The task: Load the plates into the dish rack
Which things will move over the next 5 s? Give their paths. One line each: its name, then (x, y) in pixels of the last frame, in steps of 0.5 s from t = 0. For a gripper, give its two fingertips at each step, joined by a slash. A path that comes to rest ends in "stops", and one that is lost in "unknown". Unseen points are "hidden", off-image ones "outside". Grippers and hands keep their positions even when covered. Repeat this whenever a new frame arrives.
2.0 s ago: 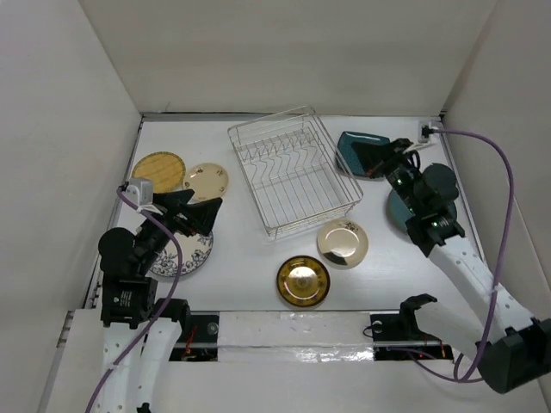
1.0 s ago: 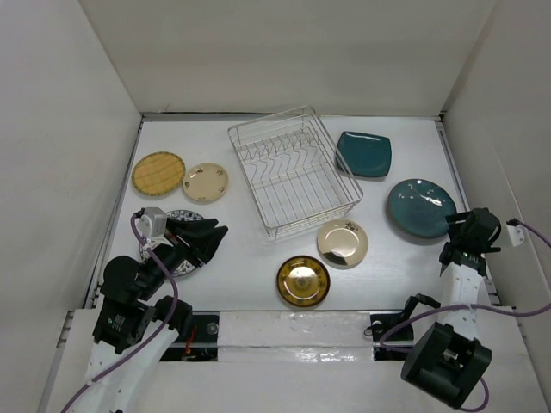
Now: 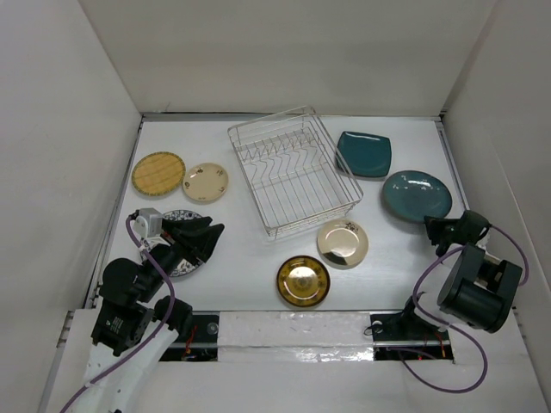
round teal plate: (417, 196) (441, 188) (343, 93) (325, 99) (316, 111) (321, 104) (322, 115) (318, 130) stops
robot's right gripper: (427, 219)/(427, 219) (449, 208)/(449, 208) (375, 99)/(375, 99) (343, 94)/(343, 94) (326, 114)/(326, 114) (340, 98)/(340, 98) (344, 106)/(344, 106) (332, 125)/(334, 124) (375, 115)/(375, 115) (390, 159)/(400, 173) (381, 165)/(383, 172)

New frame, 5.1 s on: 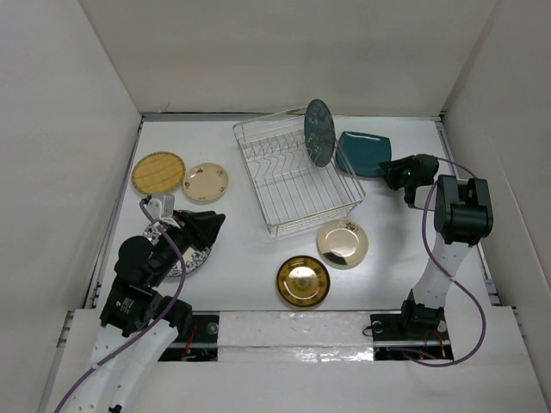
square teal plate: (363, 155) (371, 147) (387, 119) (320, 98) (317, 116) (313, 126) (311, 132) (313, 136) stops
robot's right gripper: (381, 164)/(382, 171) (387, 169)/(387, 169) (414, 123)/(414, 123) (340, 86)/(340, 86) (331, 100)/(331, 100) (325, 93)/(325, 93) (321, 110)/(321, 110) (324, 122)/(330, 121) (335, 122)/(342, 122) (352, 213)/(352, 213) (366, 234)/(378, 243)

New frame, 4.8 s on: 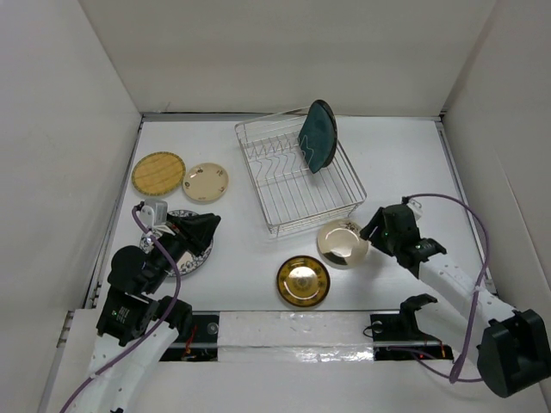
cream plate with dark patch: (343, 243) (343, 243) (341, 235) (326, 230) (312, 179) (305, 136) (301, 116) (296, 136) (298, 144) (301, 146) (303, 146)
robot's right gripper: (362, 231)/(375, 240) (365, 238)/(369, 240) (370, 233)/(370, 233) (343, 234)/(343, 234) (337, 160)/(337, 160) (331, 104)/(331, 104) (317, 106)/(317, 106) (308, 126)/(308, 126) (301, 140)/(311, 136) (311, 160)/(311, 160) (322, 258)/(339, 256)

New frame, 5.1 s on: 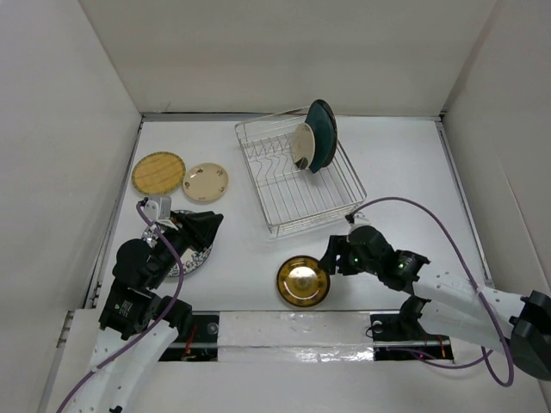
glossy amber patterned plate: (303, 281) (300, 282) (293, 286) (287, 240) (294, 146) (290, 132) (288, 141) (292, 147) stops
robot's left gripper: (213, 212)/(221, 214) (213, 212)/(221, 214) (213, 212)/(221, 214) (212, 212)/(220, 214) (209, 211)/(217, 214) (208, 211)/(216, 213) (209, 211)/(217, 212) (211, 210)/(219, 211) (202, 209)/(207, 210) stops
robot's right gripper: (318, 264)/(334, 263) (315, 270)/(323, 269) (312, 273)/(312, 273) (294, 229)/(294, 229) (313, 134)/(313, 134) (317, 119)/(317, 119) (304, 134)/(304, 134) (290, 134)/(302, 129) (230, 159)/(230, 159) (205, 209)/(219, 200) (202, 229)/(214, 223)

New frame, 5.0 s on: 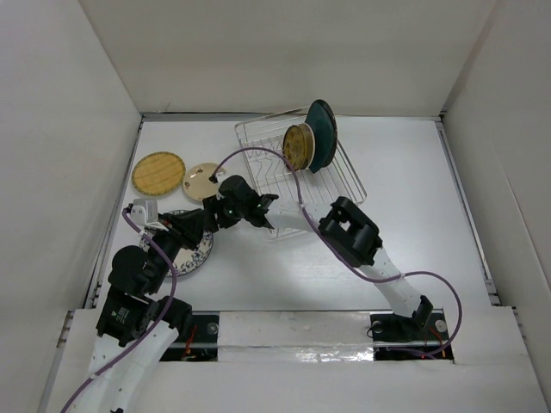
blue and white floral plate: (176, 244) (174, 245) (173, 264) (196, 194) (265, 122) (286, 117) (284, 136) (283, 141) stops
robot's left gripper: (201, 209)/(206, 209) (201, 209)/(206, 209) (200, 209)/(206, 209) (194, 211)/(200, 212) (195, 211)/(201, 212) (198, 210)/(203, 211) (198, 210)/(204, 210) (201, 209)/(207, 209) (210, 207)/(213, 207) (210, 202)/(217, 196) (189, 206)/(196, 195)
robot's right gripper: (203, 228)/(215, 223) (197, 232)/(201, 230) (194, 244)/(194, 244) (211, 187)/(211, 187) (299, 105)/(299, 105) (307, 103)/(307, 103) (297, 120)/(297, 120) (289, 131)/(295, 129) (282, 121)/(297, 117) (278, 125)/(279, 125) (277, 132)/(286, 127)

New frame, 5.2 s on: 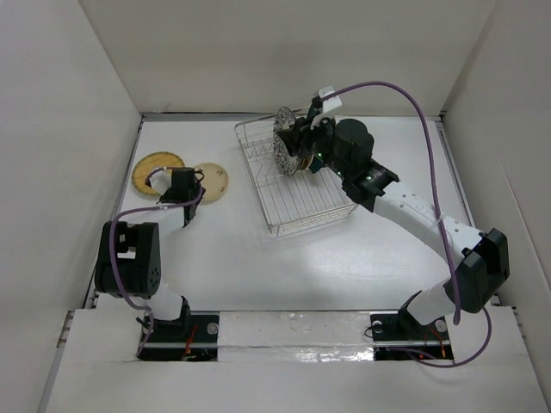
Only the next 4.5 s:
small beige plate with motifs: (206, 182) (206, 181) (208, 186) (211, 183) (214, 178) (228, 170) (256, 118) (265, 125) (268, 138) hidden
robot's left gripper: (189, 199)/(195, 189) (193, 198)/(197, 192) (193, 197)/(194, 195) (175, 192)/(176, 190) (187, 190)/(189, 189) (193, 192)/(197, 190) (156, 185)/(174, 179) (162, 196)/(181, 191) (163, 196)/(181, 192) (176, 193)/(180, 191)
robot's right gripper: (278, 131)/(287, 126) (283, 128)/(292, 124) (283, 128)/(292, 124) (270, 136)/(281, 130) (235, 166)/(249, 156) (236, 165)/(236, 165) (271, 109)/(271, 109) (286, 122)/(286, 122) (279, 129)/(279, 129) (270, 145)/(275, 144)

